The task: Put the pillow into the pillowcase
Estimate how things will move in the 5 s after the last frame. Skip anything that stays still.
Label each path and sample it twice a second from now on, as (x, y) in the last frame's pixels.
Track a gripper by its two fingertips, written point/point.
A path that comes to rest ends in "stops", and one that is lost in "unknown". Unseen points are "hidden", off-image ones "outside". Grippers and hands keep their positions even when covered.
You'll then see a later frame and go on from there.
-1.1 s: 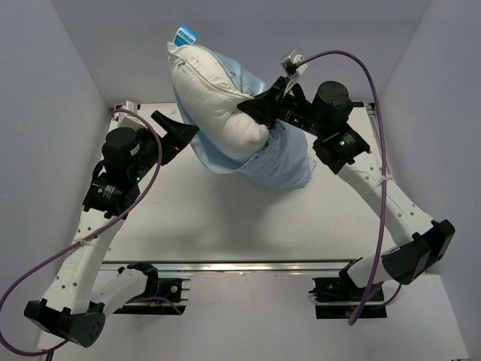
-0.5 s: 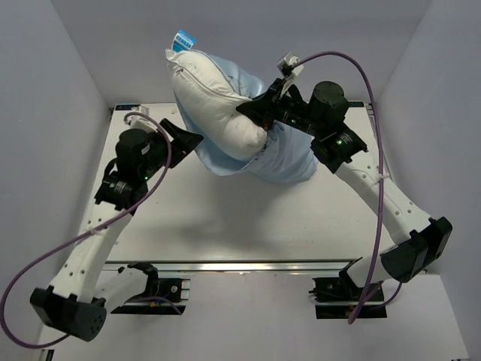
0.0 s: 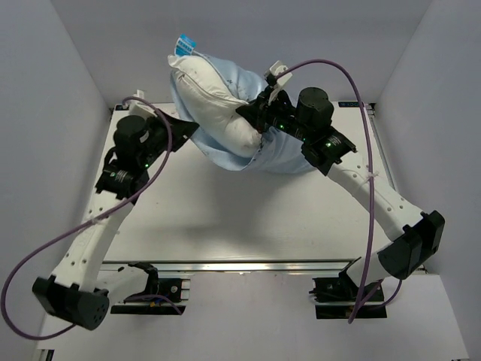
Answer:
white pillow: (231, 113) (230, 115) (227, 118) (226, 119) (228, 121) (231, 124) (232, 127) (230, 148) (232, 148) (237, 150) (242, 150)
light blue pillowcase: (243, 121) (241, 120) (237, 122) (232, 122) (233, 123) (233, 123) (229, 126) (236, 146) (237, 146) (240, 148) (243, 157)
robot's left gripper: (197, 124)/(197, 124) (190, 120)/(190, 120) (196, 118)/(196, 118) (193, 126)/(193, 126) (181, 138)/(181, 138) (169, 144)/(169, 144) (171, 154)/(171, 154) (186, 148)/(186, 148) (185, 147)/(185, 147) (185, 151)/(185, 151) (187, 147)/(187, 147)
robot's right gripper: (239, 107)/(239, 107) (237, 108)/(254, 89) (227, 109)/(242, 75) (180, 107)/(183, 96) (196, 105)/(198, 102) (204, 113)/(205, 110) (203, 142)/(204, 115) (227, 181)/(218, 147) (208, 152)/(217, 131) (199, 146)/(199, 146) (182, 179)/(188, 151)

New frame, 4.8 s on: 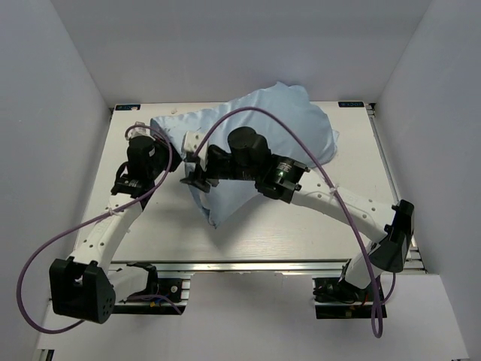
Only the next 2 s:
light blue pillowcase: (244, 149) (240, 167) (235, 171) stops
robot's left gripper: (190, 148)/(190, 148) (166, 161)/(177, 144) (142, 175)/(154, 156) (163, 179)/(177, 167) (161, 159)/(178, 153)
robot's right gripper: (181, 177)/(185, 159) (197, 154)/(207, 128) (205, 147)/(213, 126) (226, 152)/(240, 131) (253, 144)/(273, 126)

